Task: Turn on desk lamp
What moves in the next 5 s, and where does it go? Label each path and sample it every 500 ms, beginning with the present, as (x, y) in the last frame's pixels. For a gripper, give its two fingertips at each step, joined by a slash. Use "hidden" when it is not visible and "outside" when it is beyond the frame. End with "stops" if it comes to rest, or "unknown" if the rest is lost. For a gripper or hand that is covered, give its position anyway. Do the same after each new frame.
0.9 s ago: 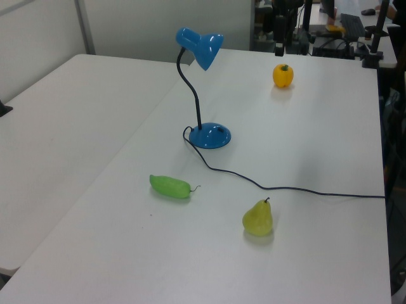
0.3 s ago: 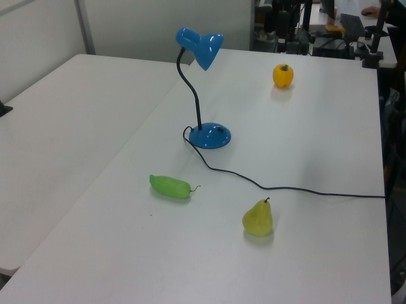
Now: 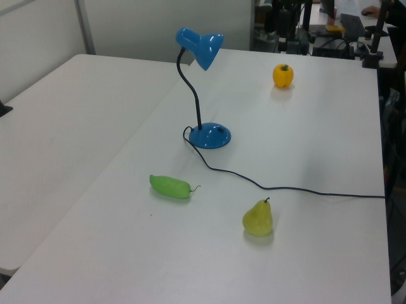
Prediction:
black robot gripper: (282, 51)/(282, 46) (283, 52)/(283, 49) (285, 51)/(285, 48) (283, 58)/(283, 55) (272, 71)/(272, 68) (249, 84)/(250, 82) (230, 98)/(230, 96) (223, 110)/(224, 108) (221, 117)/(222, 116) (220, 124)/(220, 122) (219, 128)/(219, 126)

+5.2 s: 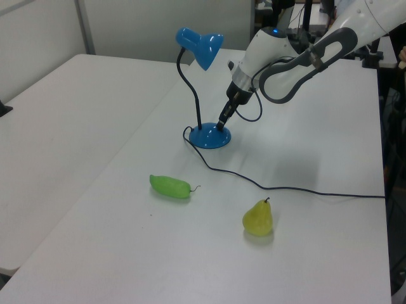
black robot gripper: (219, 129)/(219, 127) (218, 129)/(218, 127) (217, 129)/(218, 127) (224, 126)/(225, 124) (248, 124)/(248, 121) (270, 110)/(271, 106) (286, 82)/(286, 74) (286, 59)/(286, 47) (276, 53)/(277, 39) stops

